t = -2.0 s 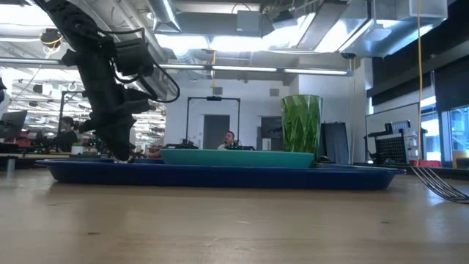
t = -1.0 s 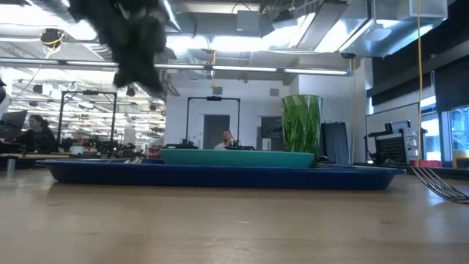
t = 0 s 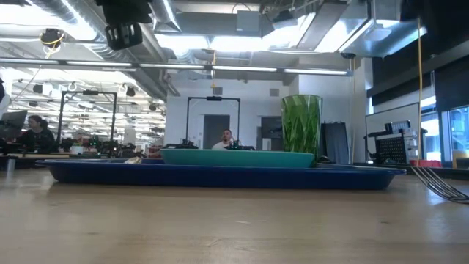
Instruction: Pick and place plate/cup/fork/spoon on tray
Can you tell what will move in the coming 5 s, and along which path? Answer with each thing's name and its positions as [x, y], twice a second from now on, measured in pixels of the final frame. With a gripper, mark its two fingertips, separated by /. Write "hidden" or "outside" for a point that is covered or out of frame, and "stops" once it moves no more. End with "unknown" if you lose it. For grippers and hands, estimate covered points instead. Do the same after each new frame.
fork with orange handle: [450, 188] [450, 188] [450, 188] [450, 188] [452, 188] [451, 188] [445, 187] [429, 155] [399, 109] [378, 91] [343, 108]
robot's left gripper: [149, 18]/[149, 12] [152, 21]/[152, 15] [152, 21]/[152, 15] [152, 21]/[152, 15] [152, 21]/[151, 15] [152, 21]/[151, 15] [152, 21]/[151, 15] [148, 17]/[148, 11] [150, 26]/[148, 21] [152, 45]/[148, 40] [149, 43]/[146, 38]
robot's right gripper: [451, 34]/[446, 42] [446, 104]/[459, 110] outside outside outside outside outside [468, 160]/[468, 160] [380, 117]/[380, 117] [325, 93]/[325, 93] [265, 115]/[265, 115]

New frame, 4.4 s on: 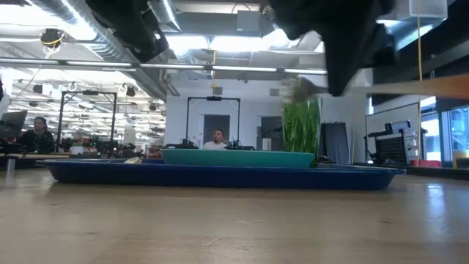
fork with orange handle: [385, 88] [350, 105] [314, 122] [297, 128] [292, 128] [287, 128] [280, 126] [273, 123] [278, 125] [279, 125] [274, 124]
robot's left gripper: [152, 46]/[149, 42] [150, 43]/[147, 38] [138, 29]/[134, 23] [147, 55]/[140, 51] [172, 74]/[166, 73] [178, 92]/[172, 91] [188, 71]/[183, 70] [182, 75]/[180, 75] [188, 80]/[180, 76] [182, 85]/[174, 81] [168, 106]/[168, 106]
robot's right gripper: [341, 97]/[341, 97] [277, 110]/[277, 110] [258, 118]/[258, 118] [251, 119]/[251, 119] [249, 118]/[249, 118] [245, 116]/[245, 116] stops

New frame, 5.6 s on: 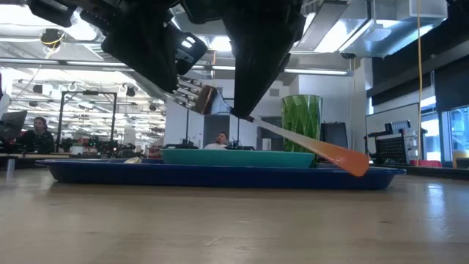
fork with orange handle: [267, 126] [272, 110] [277, 95] [280, 82] [270, 92] [232, 129] [213, 116] [173, 71] [155, 69] [150, 97] [161, 156]
robot's left gripper: [177, 88]/[177, 88] [176, 74]/[176, 74] [173, 64]/[173, 64] [171, 65]/[171, 65] [170, 67]/[170, 67] [150, 89]/[150, 89] [138, 62]/[138, 62] outside outside [73, 34]/[73, 34] [64, 102]/[64, 102]
robot's right gripper: [244, 117]/[245, 118] [238, 74]/[238, 77] [237, 63]/[238, 67] [237, 64]/[237, 65] [237, 64]/[237, 68] [229, 38]/[229, 44] outside/[223, 5] outside outside outside outside

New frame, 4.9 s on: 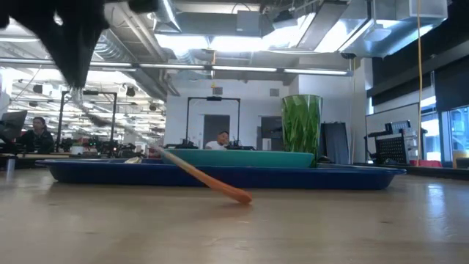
fork with orange handle: [161, 150] [158, 180] [141, 194] [139, 200] [150, 201] [168, 194] [185, 196] stops
robot's left gripper: [72, 89]/[72, 89] [58, 139]/[58, 139] [38, 165]/[38, 165] [34, 163]/[28, 165] [54, 163]/[47, 165] [65, 180]/[60, 181] [105, 172]/[97, 175] [119, 83]/[112, 84] outside [59, 2]/outside outside
robot's right gripper: outside outside outside outside outside outside outside outside outside outside [137, 18]/[145, 30]

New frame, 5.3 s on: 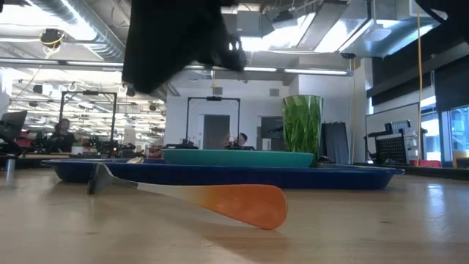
fork with orange handle: [188, 197] [188, 197] [188, 197] [190, 195] [188, 192] [185, 171] [214, 148] [257, 135] [274, 140] [286, 156] [297, 174]
robot's right gripper: [132, 77]/[141, 85] [133, 149]/[142, 151] [141, 165]/[150, 166] [140, 196]/[149, 197] [147, 205]/[150, 205] [150, 176]/[151, 176] [177, 144]/[178, 144] [247, 142]/[248, 141] [257, 138]/[257, 137] [297, 178]/[297, 177] [308, 200]/[307, 194]

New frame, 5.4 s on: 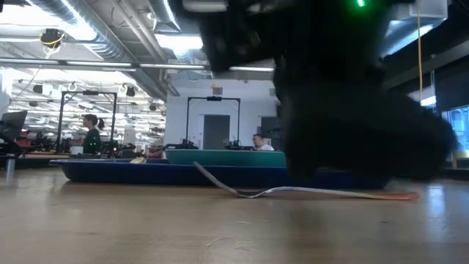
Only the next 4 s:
fork with orange handle: [306, 188] [306, 188] [306, 188] [306, 188] [309, 185] [253, 189] [146, 195] [121, 197] [121, 197]
robot's right gripper: [299, 184]/[298, 177] [285, 99]/[287, 97] [315, 55]/[315, 55] [373, 142]/[373, 142] [396, 185]/[396, 185] [384, 201]/[384, 201] [271, 206]/[271, 206] [211, 148]/[211, 148] [249, 29]/[249, 29]

